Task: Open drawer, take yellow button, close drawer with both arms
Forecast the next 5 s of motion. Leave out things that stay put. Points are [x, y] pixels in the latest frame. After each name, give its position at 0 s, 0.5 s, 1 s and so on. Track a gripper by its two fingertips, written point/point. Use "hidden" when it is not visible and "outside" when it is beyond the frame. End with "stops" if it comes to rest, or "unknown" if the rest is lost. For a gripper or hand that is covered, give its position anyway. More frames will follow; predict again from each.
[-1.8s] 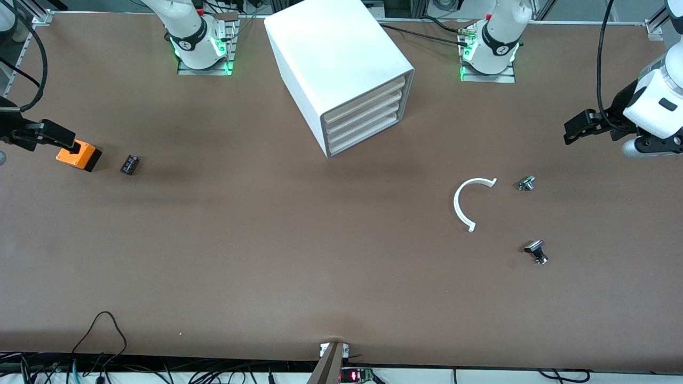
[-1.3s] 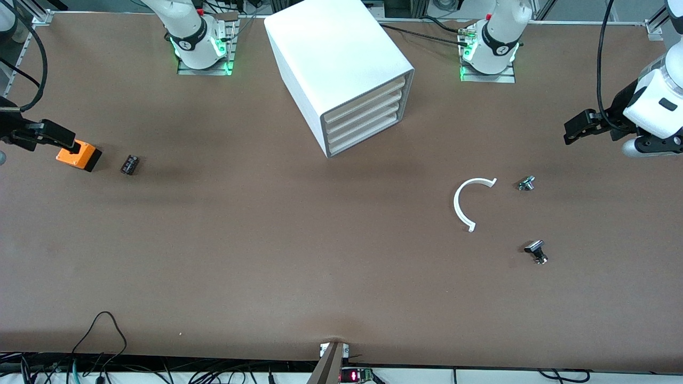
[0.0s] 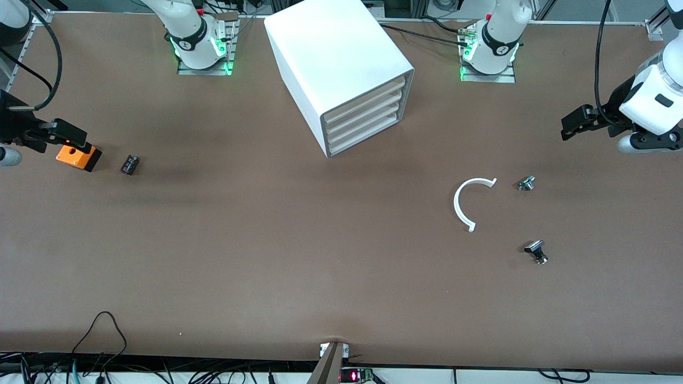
robot's left gripper: [564, 136]/[607, 134] [562, 135]/[605, 132] [549, 126]/[592, 125] [525, 125]/[564, 125] [480, 105]/[510, 107] [426, 118]/[448, 124] [407, 117]/[424, 131] [407, 113]/[411, 128] [402, 107]/[400, 121] [390, 103]/[387, 116] [382, 97]/[380, 110]
robot's right gripper: [46, 149]/[87, 150] [68, 151]/[111, 148] [75, 153]/[118, 149] [77, 159]/[119, 156] [80, 162]/[120, 147] [83, 167]/[120, 145] [86, 169]/[120, 144] [90, 174]/[122, 146] [95, 183]/[119, 150] [106, 193]/[117, 157] [113, 199]/[115, 185]

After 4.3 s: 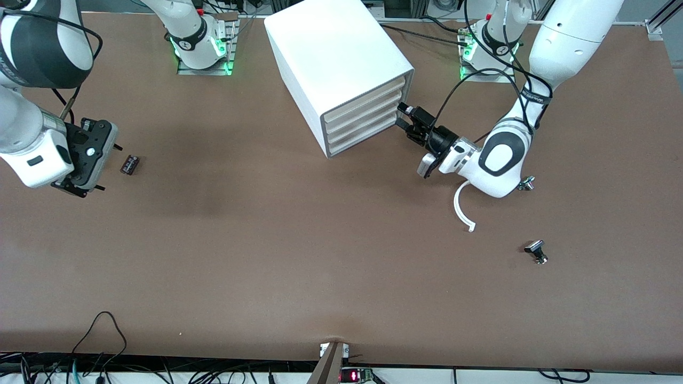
white cabinet drawer: [350, 77] [350, 77] [350, 77] [350, 77] [355, 84] [370, 106] [380, 122] stops
robot's left gripper: [399, 106]/[396, 120] [382, 98]/[380, 111] [381, 94]/[379, 107] [374, 88]/[373, 100] [372, 91]/[372, 93] [384, 107]/[384, 109] [407, 138]/[407, 140] [421, 146]/[422, 156] [467, 158]/[478, 174] [508, 157]/[532, 174] [520, 143]/[554, 161]
robot's right gripper: [101, 187]/[117, 151] [112, 200]/[116, 174] [115, 195]/[115, 194] [118, 194]/[118, 194] [114, 205]/[120, 183] [107, 211]/[118, 174] [84, 216]/[100, 179] [99, 242]/[119, 205] [128, 237]/[142, 200] [191, 224]/[205, 188] [288, 196]/[289, 162]

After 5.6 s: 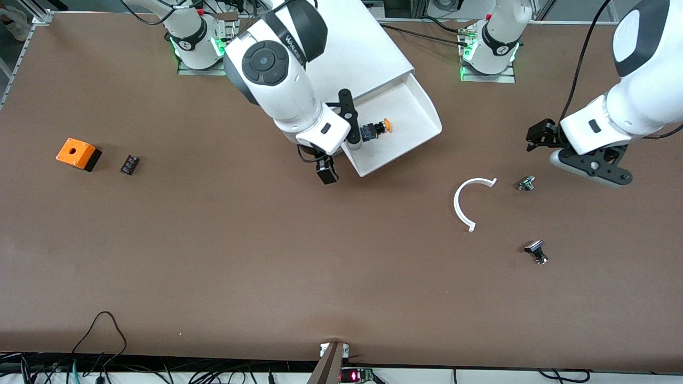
yellow button with black body: [375, 130] hidden [375, 130] [375, 130] hidden hidden hidden hidden hidden [362, 134] [299, 169]
robot's left gripper: [529, 148]/[568, 163] [557, 147]/[598, 158] [573, 149]/[613, 157] [570, 151]/[610, 159] [570, 151]/[610, 160] [568, 151]/[609, 160] [567, 151]/[608, 160] [565, 151]/[606, 160] [562, 154]/[601, 163] stops
robot's right gripper: [333, 179]/[328, 146] [357, 168]/[350, 136] [370, 155]/[364, 125] [366, 154]/[359, 124] [367, 152]/[360, 122] [366, 152]/[360, 123] [367, 148]/[362, 128] [367, 146]/[364, 133] [368, 144]/[366, 131] [358, 148]/[357, 134] [283, 199]/[287, 184]

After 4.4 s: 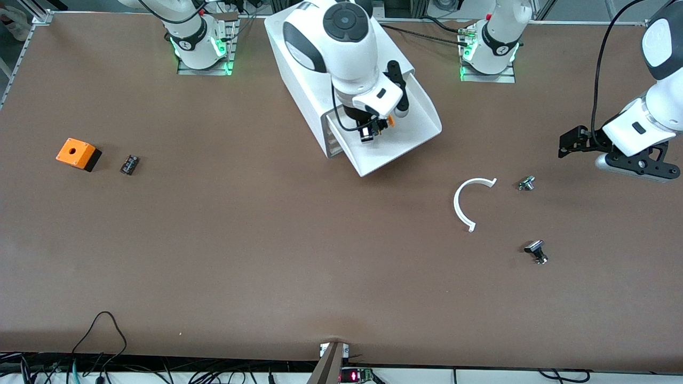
white cabinet drawer: [382, 125] [382, 125] [382, 125] [382, 125] [382, 125] [379, 121] [370, 109] [361, 93] [351, 78] stops
yellow button with black body: [377, 126] [314, 161] [250, 196] [188, 230] [169, 214] [155, 201] stops
robot's left gripper: [560, 155]/[599, 163] [559, 155]/[597, 163] [553, 159]/[590, 161] [503, 166]/[536, 160] [441, 173]/[471, 163] [424, 168]/[453, 160] [391, 141]/[420, 137] [370, 111]/[399, 110] [371, 108]/[400, 107] [434, 159]/[464, 158] [500, 153]/[537, 154]
robot's right gripper: [366, 141]/[364, 128] [297, 190]/[300, 175] [235, 222]/[244, 209] [173, 222]/[186, 216] [153, 199]/[166, 199] [148, 191]/[160, 191] [127, 191]/[155, 191] [99, 192]/[133, 189] [64, 177]/[104, 174] [47, 171]/[90, 168] [21, 163]/[66, 163]

